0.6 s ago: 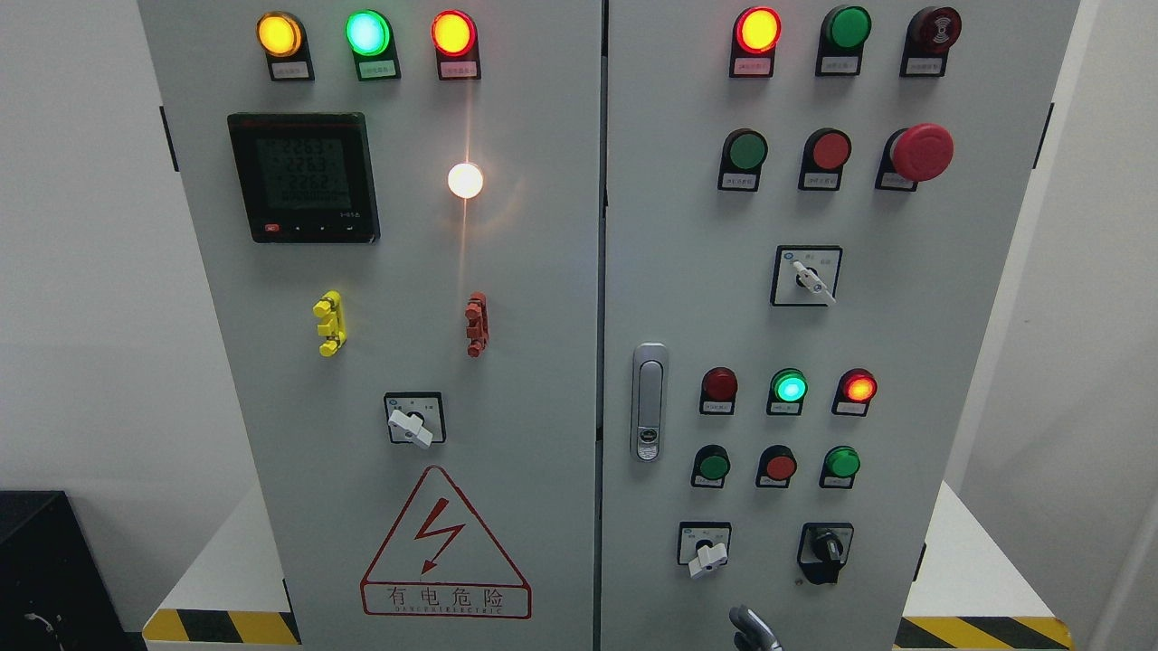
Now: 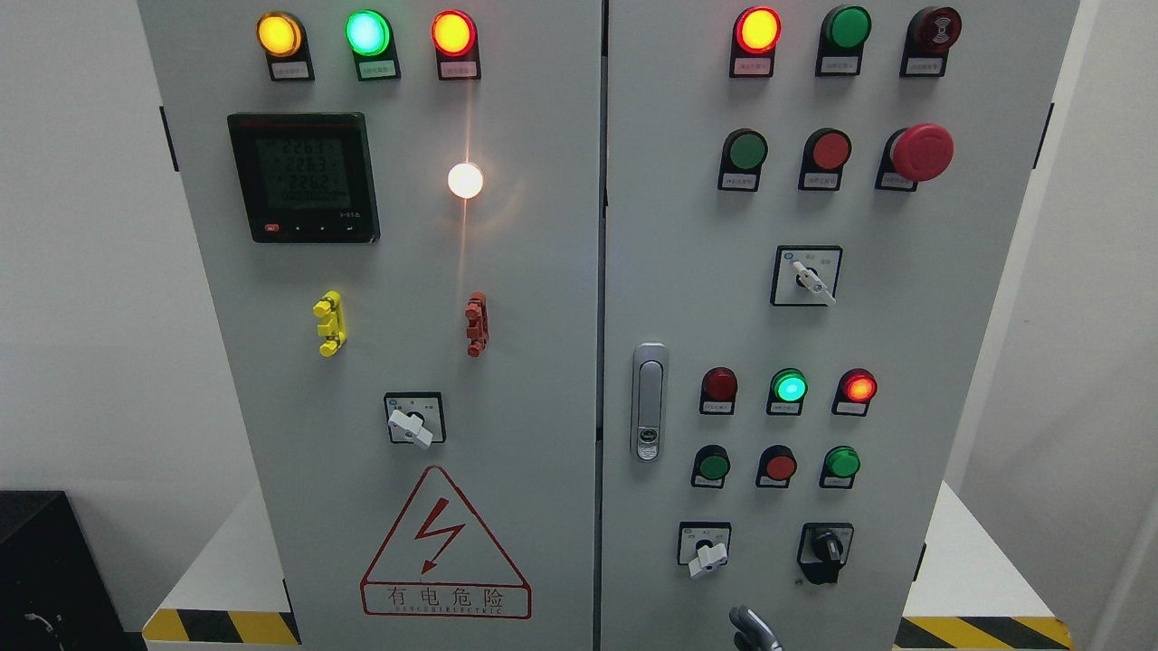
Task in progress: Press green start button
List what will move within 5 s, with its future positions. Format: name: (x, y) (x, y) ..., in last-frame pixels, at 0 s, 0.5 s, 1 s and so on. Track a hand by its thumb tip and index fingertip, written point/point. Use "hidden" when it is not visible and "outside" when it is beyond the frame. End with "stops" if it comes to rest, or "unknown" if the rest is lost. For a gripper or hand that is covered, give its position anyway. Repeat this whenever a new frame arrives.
right robot hand: (706, 649)/(735, 615) (702, 649)/(748, 585) (698, 649)/(762, 555) (685, 645)/(755, 533) (673, 638)/(740, 519) (665, 621)/(726, 505) (662, 603)/(718, 492) (662, 591)/(716, 485) (665, 581)/(718, 479) (668, 572)/(719, 473) (668, 565)/(719, 468)

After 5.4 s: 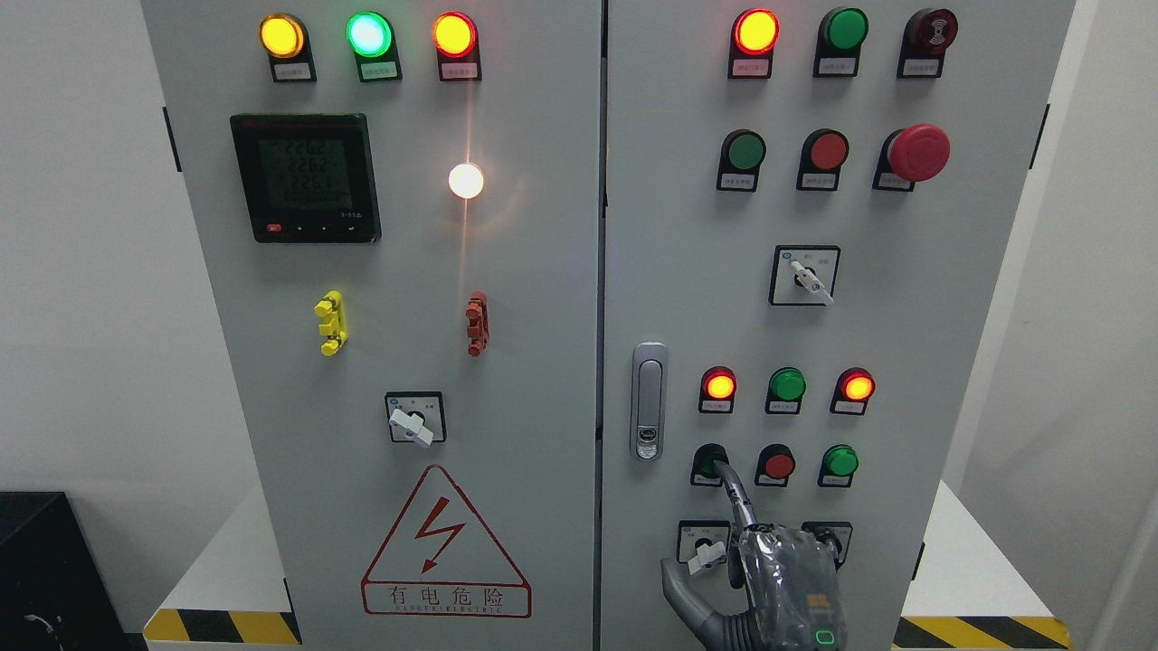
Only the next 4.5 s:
right robot hand: (666, 561)/(717, 465) (666, 561)/(717, 465) (664, 564)/(717, 465) (662, 570)/(713, 468) (668, 573)/(717, 472) (673, 588)/(724, 481) (677, 604)/(728, 488) (680, 621)/(732, 495) (695, 635)/(731, 506) (720, 642)/(724, 521)

